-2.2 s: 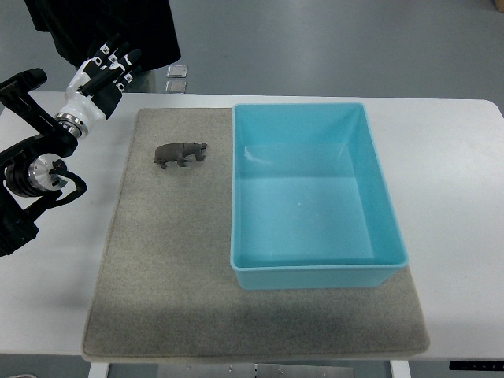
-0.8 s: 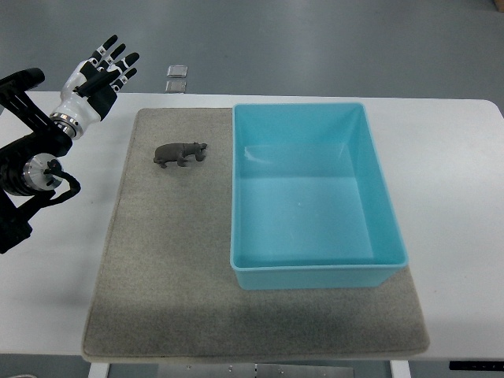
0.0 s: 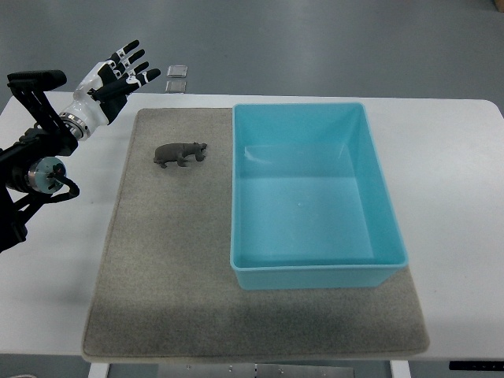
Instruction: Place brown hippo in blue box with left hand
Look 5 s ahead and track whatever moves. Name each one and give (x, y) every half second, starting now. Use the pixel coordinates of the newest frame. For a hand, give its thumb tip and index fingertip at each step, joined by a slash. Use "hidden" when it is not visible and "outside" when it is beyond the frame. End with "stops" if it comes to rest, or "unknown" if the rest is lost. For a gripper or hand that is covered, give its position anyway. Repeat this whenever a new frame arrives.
black and white robot hand: (159, 72)/(138, 42) (171, 98)/(159, 51) (172, 98)/(163, 46) (179, 127)/(183, 69) (174, 149)/(191, 94) (167, 157)/(186, 106) (162, 162)/(180, 115) (169, 163)/(186, 121) (172, 163)/(188, 127) (174, 161)/(188, 133) (176, 160)/(188, 140)

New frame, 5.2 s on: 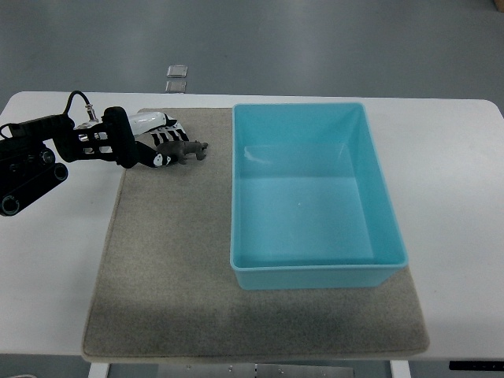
brown toy hippo: (181, 150) (192, 138) (218, 107) (261, 107) (308, 144) (324, 181) (322, 204) stops
black and white robot hand: (176, 159)/(187, 142) (187, 147)/(199, 130) (211, 117)/(226, 98) (254, 117)/(271, 97) (300, 153)/(318, 135) (316, 188)/(335, 174) (314, 211)/(333, 198) (311, 215)/(344, 186) (308, 200)/(350, 152) (308, 138)/(326, 68) (277, 97)/(277, 33)

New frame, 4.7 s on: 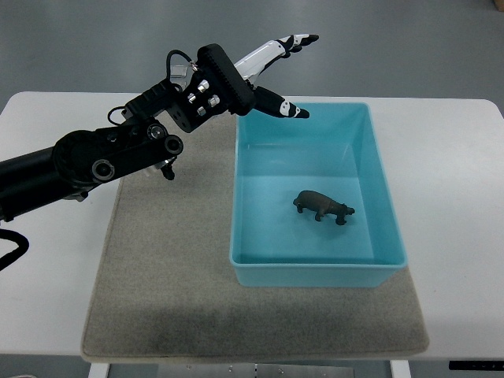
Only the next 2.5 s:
black and white robot hand: (308, 115)/(317, 37) (259, 86)/(255, 31) (211, 57)/(192, 26) (168, 36)/(138, 24) (152, 46)/(124, 36) (144, 50)/(117, 42)

